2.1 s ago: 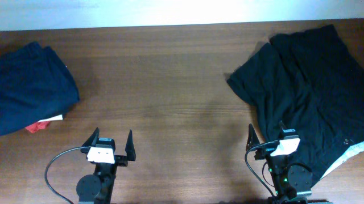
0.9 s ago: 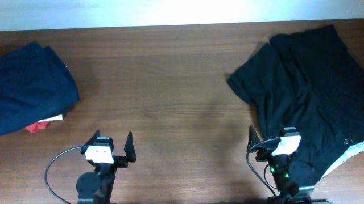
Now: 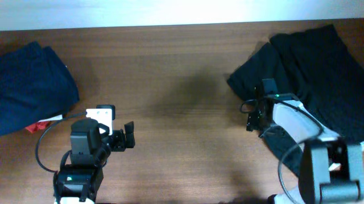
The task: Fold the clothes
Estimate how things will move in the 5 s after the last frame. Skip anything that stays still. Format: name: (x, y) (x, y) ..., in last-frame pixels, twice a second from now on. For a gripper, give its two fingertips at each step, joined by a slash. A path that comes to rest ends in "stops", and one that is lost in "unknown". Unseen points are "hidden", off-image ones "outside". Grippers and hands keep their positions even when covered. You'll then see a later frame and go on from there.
black shorts: (307, 95) (276, 79) (275, 79) (275, 79) (242, 87) (193, 98) (184, 94) (172, 89) (170, 90) (167, 91) (164, 95)
robot's left gripper: (102, 124)/(132, 124) (102, 116)/(132, 116) (130, 109)/(154, 112) (198, 120)/(216, 123) (204, 120)/(204, 120) (114, 112)/(131, 97) (156, 135)/(160, 133) (111, 132)/(131, 116) (104, 165)/(120, 141) (112, 160)/(119, 142) (113, 158)/(113, 158)
robot's right gripper: (254, 128)/(274, 131) (220, 57)/(228, 60) (261, 110)/(288, 121) (275, 122)/(303, 137) (275, 123)/(303, 137) (275, 122)/(303, 136) (275, 123)/(303, 137) (268, 123)/(295, 137) (264, 127)/(291, 141) (264, 127)/(290, 140) (260, 132)/(286, 146)

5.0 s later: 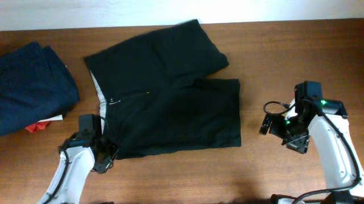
black shorts: (164, 95) (159, 101) (176, 101) (191, 100) (188, 96) (184, 95) (183, 95) (193, 101) (203, 103) (204, 109) (185, 115)
robot's left gripper: (113, 158)/(113, 158) (108, 165)/(108, 165) (110, 160)/(110, 160) (117, 142)/(117, 142) (119, 106)/(119, 106) (102, 109)/(114, 94) (107, 126)/(123, 111) (109, 131)/(128, 115) (121, 119)/(143, 107) (146, 124)/(146, 124) (128, 110)/(128, 110)
robot's right gripper: (260, 132)/(286, 146) (217, 153)/(232, 160) (247, 137)/(248, 137) (286, 97)/(286, 97) (248, 55)/(248, 55) (230, 41)/(249, 43) (243, 96)/(261, 101) (259, 117)/(259, 117) (281, 110)/(294, 118) (278, 101)/(290, 108) (198, 117)/(198, 117)

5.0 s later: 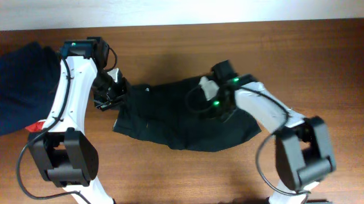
black shorts: (185, 115) (183, 119) (191, 120) (198, 123) (202, 125) (203, 124) (213, 124) (222, 125) (209, 119) (123, 84) (37, 55)
robot's left gripper: (128, 110)/(128, 110) (155, 95)/(155, 95) (172, 101)/(172, 101) (207, 119)/(207, 119) (187, 88)/(196, 90) (176, 89)/(186, 89) (164, 126)/(177, 125) (183, 86)/(203, 93) (202, 109)/(202, 109) (86, 62)/(86, 62) (17, 45)/(17, 45)
robot's right gripper: (198, 117)/(198, 117) (175, 134)/(176, 133) (232, 125)/(233, 124) (232, 126)/(235, 126) (268, 98)/(279, 100) (209, 141)/(219, 140) (237, 117)/(251, 119) (247, 89)/(266, 90) (258, 93)/(279, 95) (278, 95)/(300, 100) (278, 97)/(300, 102)

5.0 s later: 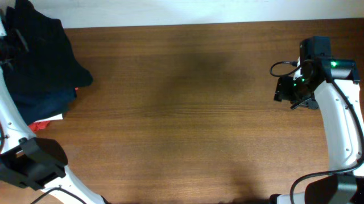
black shorts: (38, 54) (32, 65) (34, 75) stops
robot's left gripper: (19, 45)/(19, 44) outside outside (77, 59)/(102, 52) (116, 110)/(143, 107) (94, 127)/(127, 127) (90, 131)/(124, 131) stops
robot's right gripper: (278, 97)/(300, 102) (278, 99)/(300, 104) (278, 99)/(300, 104) (259, 99)/(287, 106) (259, 123)/(288, 129) (264, 137)/(294, 140) (264, 137)/(295, 140) (259, 123)/(290, 121) (253, 125)/(282, 122) stops

